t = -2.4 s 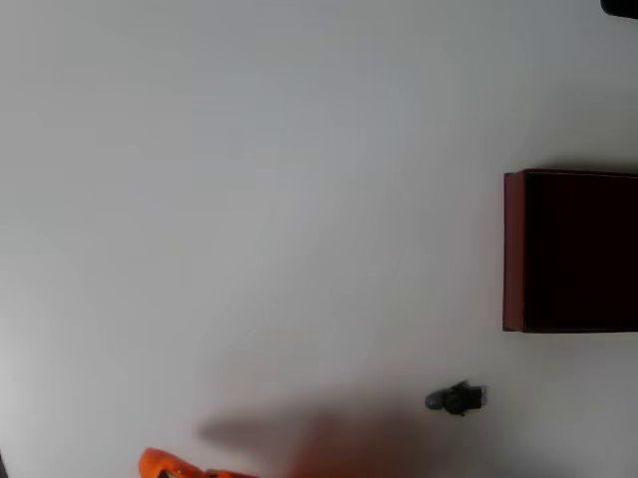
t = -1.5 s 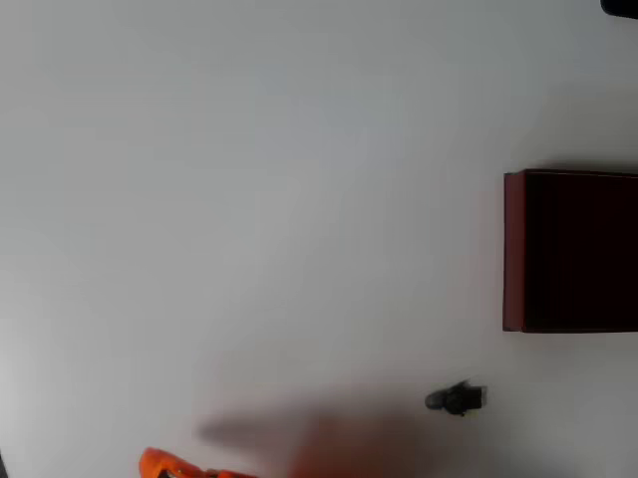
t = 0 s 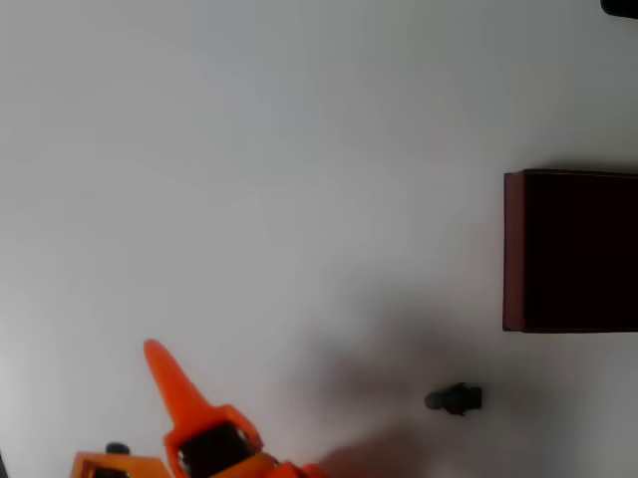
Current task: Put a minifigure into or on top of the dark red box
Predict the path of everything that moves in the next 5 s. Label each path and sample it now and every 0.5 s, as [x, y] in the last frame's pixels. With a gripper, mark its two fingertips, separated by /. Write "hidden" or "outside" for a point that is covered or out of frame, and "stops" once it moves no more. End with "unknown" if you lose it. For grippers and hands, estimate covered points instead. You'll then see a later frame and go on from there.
orange robot gripper: [150, 341]/[155, 349] [279, 265]/[288, 269] [380, 264]/[391, 262] [433, 339]/[449, 340] [444, 389]/[461, 406] [445, 389]/[458, 417] [446, 389]/[456, 429] [443, 385]/[451, 429] [443, 378]/[451, 420] [448, 378]/[455, 418] [453, 386]/[458, 415]

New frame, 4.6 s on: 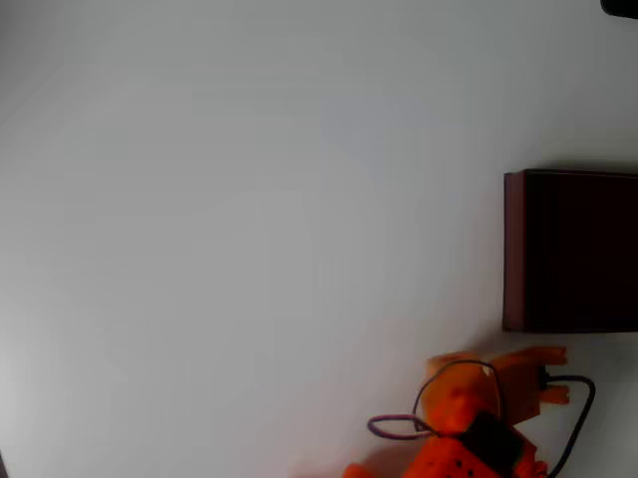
orange robot gripper: [449, 378]/[456, 418] [455, 388]/[459, 414] [452, 387]/[457, 411] [465, 392]/[471, 415] [482, 399]/[489, 422] [524, 386]/[535, 408] [569, 276]/[590, 296] [484, 265]/[504, 279] [367, 278]/[382, 287] [271, 313]/[282, 318] [207, 383]/[214, 388]

